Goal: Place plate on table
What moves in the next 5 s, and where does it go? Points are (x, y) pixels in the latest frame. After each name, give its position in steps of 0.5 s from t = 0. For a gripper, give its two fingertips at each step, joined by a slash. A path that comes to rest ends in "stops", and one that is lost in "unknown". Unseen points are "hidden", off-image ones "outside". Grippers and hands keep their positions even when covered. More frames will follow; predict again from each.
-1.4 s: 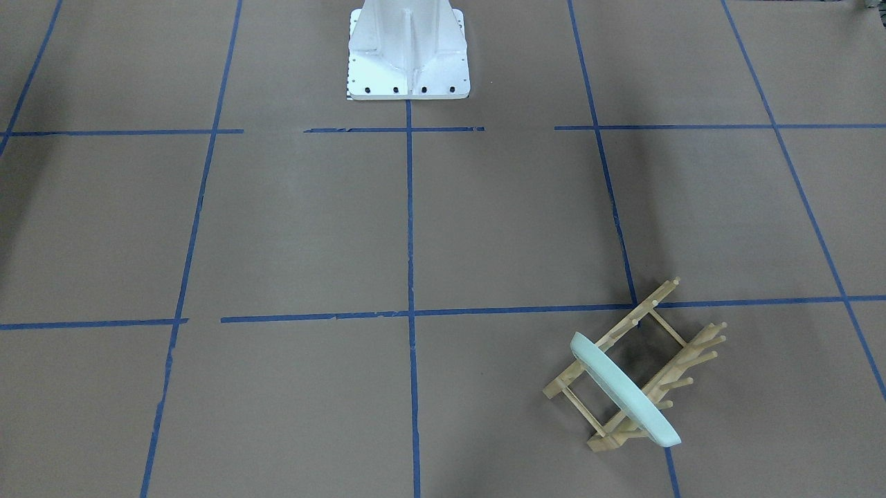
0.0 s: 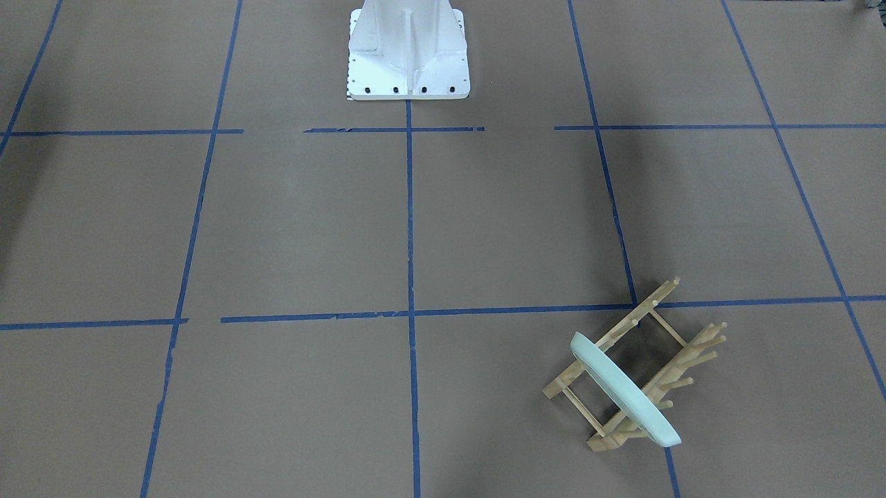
light green plate: (626, 389) (626, 389) (626, 389) (626, 389) (626, 389) (626, 390) (626, 394) (610, 365) (575, 302) (538, 252) (510, 213)
robot's left gripper: outside outside/(869, 220) (727, 299)/(705, 309) (666, 362)/(659, 379) (658, 390)/(654, 410) (641, 399)/(634, 417) (628, 406)/(624, 413) (633, 381)/(633, 381) (562, 303)/(561, 303) (490, 251)/(489, 252) (471, 239)/(470, 240)

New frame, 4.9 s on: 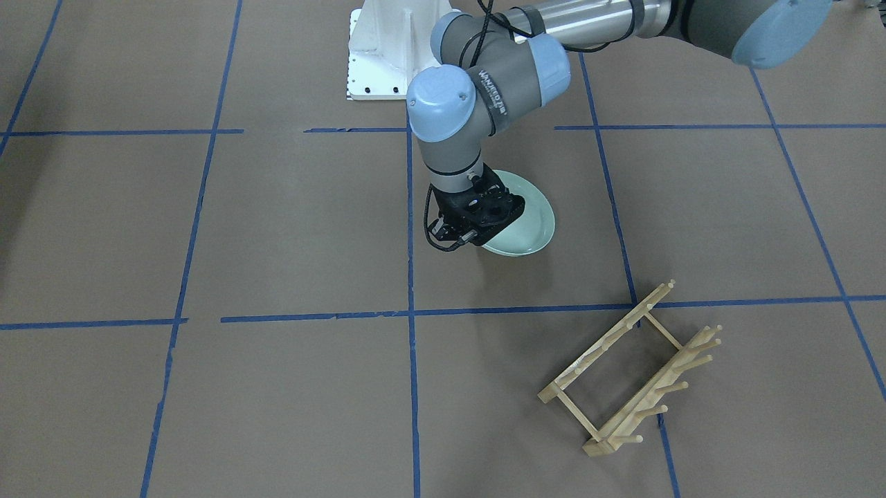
robot's left gripper: (472, 238)/(471, 239) (475, 237)/(473, 238) (547, 230)/(502, 248) (770, 262)/(709, 267) outside outside outside outside stops

